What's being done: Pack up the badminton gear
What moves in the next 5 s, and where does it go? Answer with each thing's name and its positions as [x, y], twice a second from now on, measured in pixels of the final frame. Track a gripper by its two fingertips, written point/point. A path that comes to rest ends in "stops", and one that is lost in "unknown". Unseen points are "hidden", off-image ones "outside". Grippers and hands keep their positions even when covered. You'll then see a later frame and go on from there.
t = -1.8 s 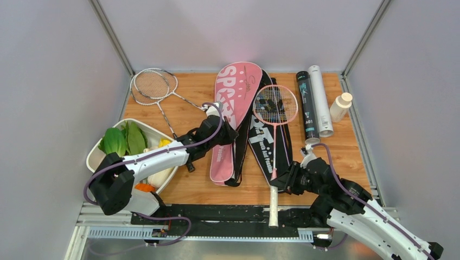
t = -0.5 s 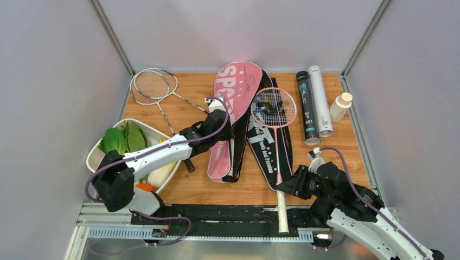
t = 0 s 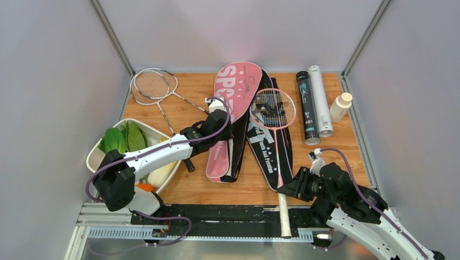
pink badminton racket: [277, 149] [267, 152] [252, 143] [238, 128] [228, 124] [226, 126] [219, 128] [218, 128] [221, 128] stops
pink racket bag: [232, 117] [233, 117] [233, 119] [230, 124] [225, 126] [222, 126] [216, 128] [217, 128] [222, 128] [220, 129] [219, 130]
robot's left gripper: [230, 128]/[230, 128] [231, 128]/[231, 128] [235, 134]/[235, 134] [231, 143]/[231, 143] [227, 141]/[227, 141] [225, 146]/[225, 146] [217, 148]/[217, 148] [217, 153]/[217, 153] [223, 152]/[223, 152] [219, 157]/[222, 156] [216, 159]/[221, 159]
robot's right gripper: [279, 191]/[281, 192] [275, 190]/[277, 191] [255, 176]/[258, 177] [234, 155]/[237, 156] [224, 151]/[227, 152] [221, 152]/[224, 153] [210, 153]/[212, 154] [211, 154]/[213, 156] [214, 153]/[216, 155] [215, 143]/[223, 150] [219, 151]/[227, 155]

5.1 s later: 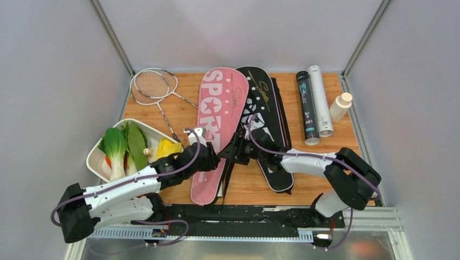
pink racket bag: [219, 131] [219, 131] [216, 130] [217, 130] [218, 130] [219, 130] [219, 129] [219, 129] [219, 129] [221, 127] [231, 117]
robot's left gripper: [213, 158]/[219, 158] [197, 158]/[205, 157] [193, 169]/[201, 169] [195, 173]/[203, 173] [202, 177]/[208, 176] [205, 179]/[210, 178] [202, 176]/[209, 174] [197, 162]/[205, 161] [193, 154]/[201, 154] [190, 153]/[199, 153] [190, 123]/[200, 122]
robot's right gripper: [217, 155]/[227, 159] [211, 183]/[225, 184] [213, 189]/[217, 189] [222, 189]/[227, 189] [224, 187]/[229, 186] [226, 187]/[226, 187] [221, 184]/[228, 185] [229, 149]/[242, 152] [224, 148]/[236, 150] [228, 146]/[228, 146] [233, 117]/[233, 117]

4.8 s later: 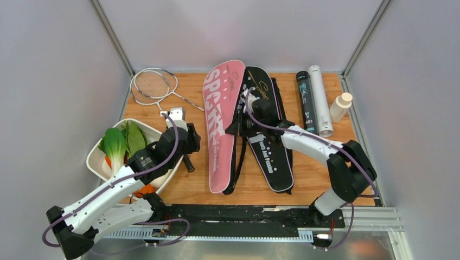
pink racket bag: [224, 123] [243, 105] [250, 90] [243, 112] [240, 123] [242, 130] [242, 130] [242, 131] [243, 132] [244, 133] [244, 140]
robot's left gripper: [190, 137]/[200, 137] [179, 98]/[190, 94] [169, 89]/[178, 83] [161, 100]/[169, 92] [164, 93]/[173, 84] [167, 97]/[175, 87] [175, 104]/[181, 95] [175, 105]/[181, 94] [178, 112]/[184, 100] [178, 114]/[183, 101] [180, 113]/[180, 112]
robot's right gripper: [227, 130]/[227, 130] [249, 109]/[249, 109] [268, 104]/[268, 104] [270, 131]/[270, 130] [270, 138]/[270, 138] [272, 141]/[272, 141] [272, 142]/[273, 142] [273, 143]/[273, 143] [272, 144]/[273, 144] [272, 145]/[272, 144] [267, 150]/[272, 141]

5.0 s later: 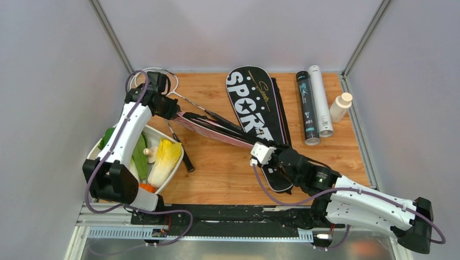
pink racket bag: [244, 140] [246, 153] [244, 152] stops
robot's left gripper: [179, 113]/[179, 113] [182, 118]/[182, 118] [182, 127]/[183, 124] [182, 128]/[183, 126] [182, 129]/[182, 127] [181, 129]/[181, 127] [181, 130]/[181, 129] [181, 131]/[181, 130] stops
robot's right gripper: [266, 151]/[271, 141] [228, 139]/[236, 132] [197, 136]/[205, 131] [201, 135]/[202, 134] [201, 131]/[202, 130] [197, 134]/[201, 127] [191, 126]/[194, 121] [192, 124]/[196, 119] [197, 134]/[200, 129] [191, 140]/[194, 134] [187, 140]/[190, 135]

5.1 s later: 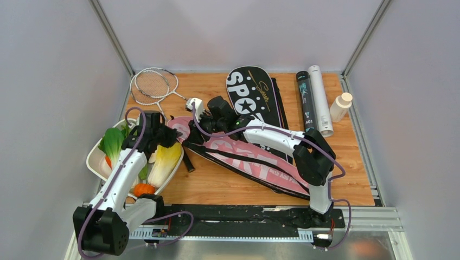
robot's right gripper: [187, 141]/[190, 135] [188, 141]/[191, 137] [190, 141]/[193, 137] [189, 140]/[192, 136] [188, 141]/[192, 136] [185, 138]/[188, 136] [188, 137]/[192, 136] [189, 138]/[192, 137] [189, 137]/[189, 137] [207, 143]/[207, 143] [209, 136]/[213, 135]

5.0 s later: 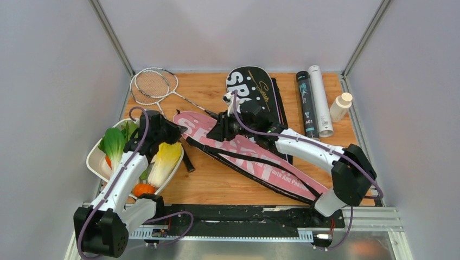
pink racket bag: [247, 152] [246, 152] [242, 153] [240, 152] [239, 151] [239, 151] [239, 145] [236, 128] [231, 118] [222, 114] [213, 105]
robot's left gripper: [185, 129]/[186, 128] [184, 131]/[184, 130] [183, 131]/[183, 130] [182, 132]/[182, 131] [181, 132]/[181, 131] [181, 133]/[181, 132] [178, 130]/[178, 129] [175, 107]/[175, 106] [162, 89]/[162, 88] [146, 94]/[146, 93] [150, 80]/[151, 79]
robot's right gripper: [207, 136]/[210, 134] [198, 155]/[205, 151] [191, 156]/[200, 153] [187, 146]/[199, 145] [185, 142]/[194, 141] [190, 140]/[190, 140] [211, 148]/[211, 148] [256, 154]/[256, 154] [297, 149]/[297, 149] [305, 141]/[305, 141] [280, 121]/[296, 121]

